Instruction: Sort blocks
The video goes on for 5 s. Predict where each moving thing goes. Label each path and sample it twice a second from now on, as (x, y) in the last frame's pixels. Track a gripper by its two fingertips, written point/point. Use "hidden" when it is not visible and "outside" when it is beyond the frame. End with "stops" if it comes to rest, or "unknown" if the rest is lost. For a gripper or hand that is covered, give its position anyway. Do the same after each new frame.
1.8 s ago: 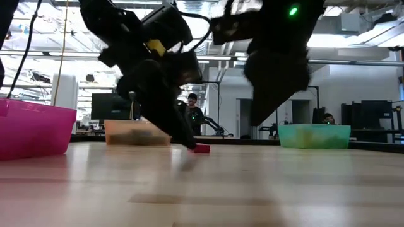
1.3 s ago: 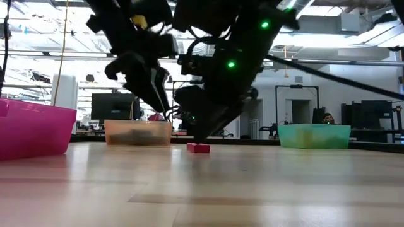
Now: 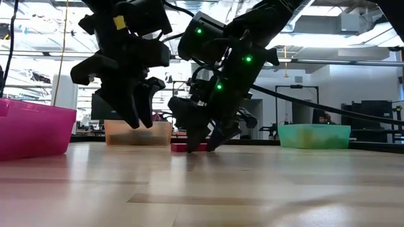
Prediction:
red rectangular block: (191, 148) (192, 148) (193, 148) (191, 147) (191, 147) (193, 147) (195, 147) (176, 109) (139, 48) (86, 13) (40, 43)
robot's left gripper: (149, 127)/(136, 128) (161, 127)/(152, 128) (138, 138)/(128, 139) (142, 136)/(130, 136) (143, 135)/(132, 136) (145, 134)/(134, 135) (146, 134)/(136, 136) (150, 83)/(138, 86) (100, 9)/(76, 9) (77, 27)/(57, 30) (47, 51)/(26, 52)
robot's right gripper: (191, 158)/(211, 157) (213, 137)/(221, 130) (209, 133)/(206, 128) (204, 150)/(199, 145) (200, 140)/(196, 136) (205, 151)/(199, 148) (206, 153)/(202, 152) (198, 130)/(194, 133) (154, 43)/(149, 55) (98, 0)/(98, 15) (46, 45)/(52, 57)

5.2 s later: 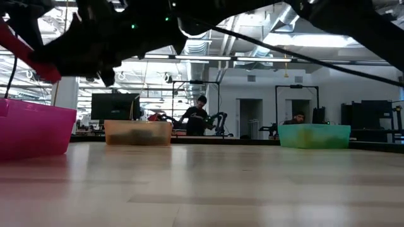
red rectangular block: (25, 52) (32, 75) hidden hidden hidden hidden hidden hidden hidden hidden hidden
robot's left gripper: (42, 53)/(22, 54) (36, 53)/(15, 54) (37, 52)/(16, 52) (36, 51)/(15, 51) (41, 48)/(20, 47) (67, 14)/(50, 11) (66, 20)/(47, 12) (62, 9)/outside (61, 18)/(39, 3) (72, 41)/(54, 31) (77, 46)/(62, 38)
robot's right gripper: (29, 48)/(37, 60) (36, 76)/(45, 83) (36, 79)/(48, 89) (34, 78)/(50, 91) (45, 60)/(59, 74) outside outside outside outside/(295, 5) (326, 22)/(308, 41) (342, 49)/(323, 64)

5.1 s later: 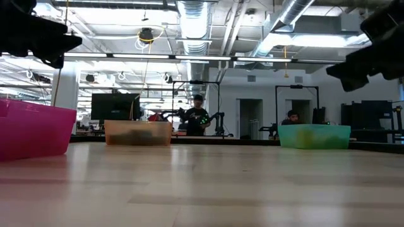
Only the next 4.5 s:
robot's right gripper: (347, 55)/(327, 68) (365, 45)/(345, 55) (359, 43)/(342, 51) stops

